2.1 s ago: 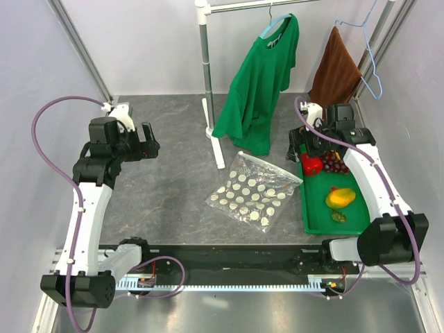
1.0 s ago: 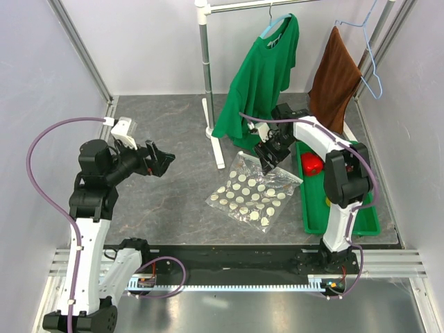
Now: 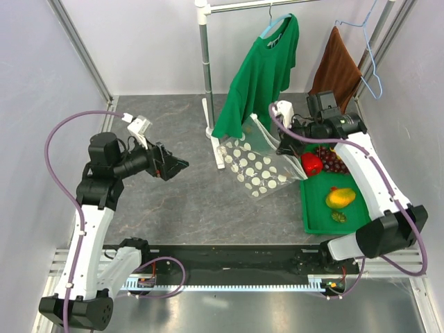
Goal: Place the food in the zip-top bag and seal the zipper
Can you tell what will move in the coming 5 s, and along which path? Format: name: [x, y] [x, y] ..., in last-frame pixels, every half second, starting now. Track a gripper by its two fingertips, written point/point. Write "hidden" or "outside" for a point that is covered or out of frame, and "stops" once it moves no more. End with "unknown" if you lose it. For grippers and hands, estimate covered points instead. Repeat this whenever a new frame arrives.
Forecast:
clear dotted zip-top bag: [261, 160] [251, 175] [240, 197] [234, 201] [224, 194] [207, 176] [219, 182] [221, 167] [223, 167] [215, 174] [217, 182]
robot's left gripper: [172, 153]/[188, 162] [168, 137]/[184, 151] [198, 155]/[211, 172] [215, 164]/[227, 182] [219, 180]/[224, 187] [196, 168]/[196, 168] [209, 181]/[209, 181] [215, 164]/[215, 164] [224, 166]/[224, 166] [213, 172]/[213, 172] [228, 174]/[228, 174]
robot's right gripper: [277, 152]/[277, 152] [272, 159]/[272, 159] [244, 180]/[244, 180] [237, 186]/[237, 186] [236, 186]/[236, 186] [218, 175]/[218, 175] [250, 196]/[250, 196] [260, 194]/[252, 182] [258, 178]/[263, 152] [253, 170]/[270, 160] [243, 172]/[258, 170]

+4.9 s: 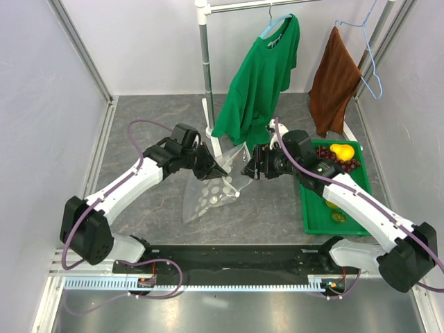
clear dotted zip-top bag: [217, 182] [219, 185] [227, 178] [226, 174] [226, 174] [226, 174] [226, 175] [226, 176] [226, 176] [223, 177] [221, 177]
orange-yellow mango: [341, 198] [341, 198] [341, 198] [341, 198] [341, 198] [341, 198] [343, 200] [341, 168] [268, 140] [236, 159] [214, 181]
robot's left gripper: [227, 174]/[227, 174] [228, 170]/[228, 170] [209, 165]/[209, 165] [213, 170]/[213, 170] [213, 169]/[213, 169] [213, 170]/[213, 170] [214, 172]/[214, 172] [214, 172]/[214, 172] [216, 174]/[216, 174] [217, 170]/[217, 170] [221, 171]/[221, 171]
robot's right gripper: [242, 171]/[257, 168] [255, 176]/[255, 176] [265, 166]/[265, 166] [276, 171]/[292, 154] [341, 202]/[352, 182] [346, 213]/[346, 190] [340, 213]/[339, 193] [333, 178]/[337, 160] [260, 145]/[268, 133] [228, 161]/[238, 145] [239, 157]/[255, 143]

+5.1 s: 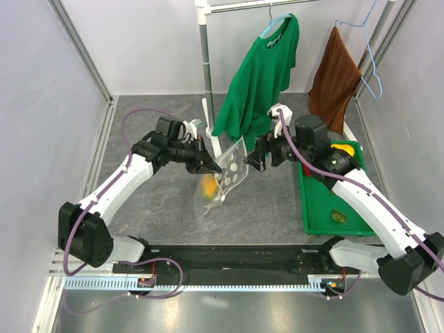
clear dotted zip-top bag: [221, 178] [222, 178] [230, 176] [236, 175] stops
orange-yellow mango: [209, 187] [209, 189] [218, 188] [225, 187] stops
red bell pepper: [312, 164] hidden hidden [312, 164] [312, 164] [312, 165] [312, 168] [314, 171] [317, 173] [316, 171] [313, 165]
robot's right gripper: [245, 159]/[261, 148] [246, 171]/[247, 171] [265, 163]/[265, 163] [274, 162]/[291, 152] [309, 158]/[328, 154] [307, 160]/[324, 160] [305, 166]/[322, 166] [317, 165]/[326, 165] [311, 171]/[332, 171] [305, 177]/[325, 174] [310, 174]/[327, 171]

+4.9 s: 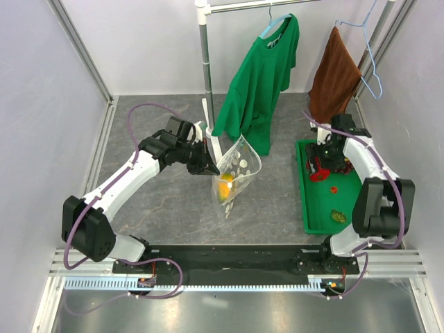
red bell pepper: [318, 169] [278, 133] [246, 152] [221, 195] stops
bunch of dark red grapes: [335, 161] [335, 161] [335, 161] [335, 161] [335, 161] [335, 161] [331, 164] [324, 170] [316, 159] [306, 131] [259, 126]
yellow pear: hidden [343, 152] [343, 152] hidden [343, 152] [343, 152] [345, 153] hidden hidden [323, 160] hidden
green plastic tray: [336, 188] [336, 188] [336, 188] [336, 188] [336, 188] [336, 188] [335, 189] [329, 194] stops
robot's right gripper: [310, 174]/[327, 170] [272, 139]/[284, 132] [238, 156]/[248, 144] [258, 145]/[273, 133] [325, 153]/[343, 145] [325, 165]/[339, 156] [322, 175]/[334, 165] [322, 178]/[325, 176] [321, 163]/[322, 162] [306, 136]/[307, 135] [246, 128]/[247, 127]

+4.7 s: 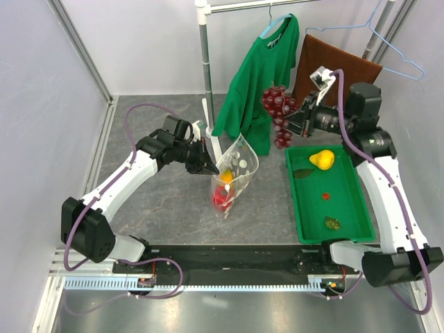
clear dotted zip-top bag: [233, 175] [232, 177] [231, 180] [233, 184] stops
bunch of dark red grapes: [280, 113] [239, 139] [231, 162] [232, 179] [231, 183] stops
yellow pear: [323, 160] hidden [323, 160] [323, 160] [323, 160] [323, 160] [322, 160] [321, 160] [320, 158] [288, 150] [249, 160]
robot's right gripper: [278, 121]/[279, 120] [235, 146]/[235, 144] [236, 166]/[236, 164] [237, 180]/[238, 159] [252, 159]/[263, 137] [313, 165]/[330, 157] [321, 168]/[341, 163] [316, 162]/[334, 158] [314, 163]/[329, 160] [286, 149]/[297, 138] [242, 175]/[249, 159]

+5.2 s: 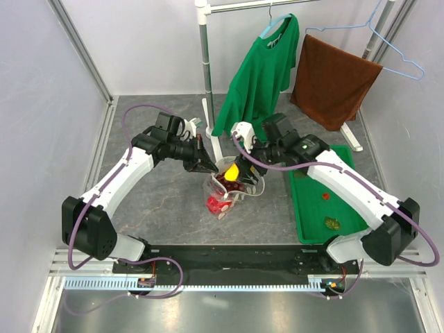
clear dotted zip-top bag: [233, 185] [232, 184] [232, 183] [233, 175] [223, 202] [217, 197] [215, 199] [213, 200] [213, 197] [211, 190] [211, 189]
orange-yellow mango: [232, 178] [230, 177] [230, 177] [228, 173] [203, 209] [197, 204] [196, 203] [193, 201] stops
red bell pepper: [219, 203] [219, 203] [219, 203] [235, 201] [236, 222] [232, 216] [231, 216] [230, 212] [230, 209] [228, 204] [228, 202]
bunch of dark red grapes: [230, 184] [227, 182] [227, 182] [228, 185] [218, 213] [217, 206] [216, 207] [214, 205] [212, 203] [210, 199] [210, 198]
yellow pear: [236, 171] [244, 183] [243, 181] [237, 169] [217, 194] [204, 190] [202, 191] [199, 193] [196, 189] [194, 184] [194, 183]
robot's left gripper: [218, 170]/[218, 170] [216, 169]/[216, 169] [216, 169]/[216, 169] [219, 175]/[219, 175] [229, 195]/[231, 197] [188, 165]/[196, 188] [186, 160]/[189, 182] [193, 167]/[193, 182] [191, 173]/[191, 173] [188, 165]/[188, 165] [185, 162]/[185, 162]
robot's right gripper: [238, 179]/[245, 163] [241, 169]/[255, 151] [258, 184]/[268, 178] [248, 154]/[248, 154] [222, 173]/[222, 173] [212, 176]/[212, 176] [210, 179]/[210, 179] [205, 178]/[205, 178] [233, 166]/[236, 147] [255, 196]/[262, 178] [238, 197]/[243, 186]

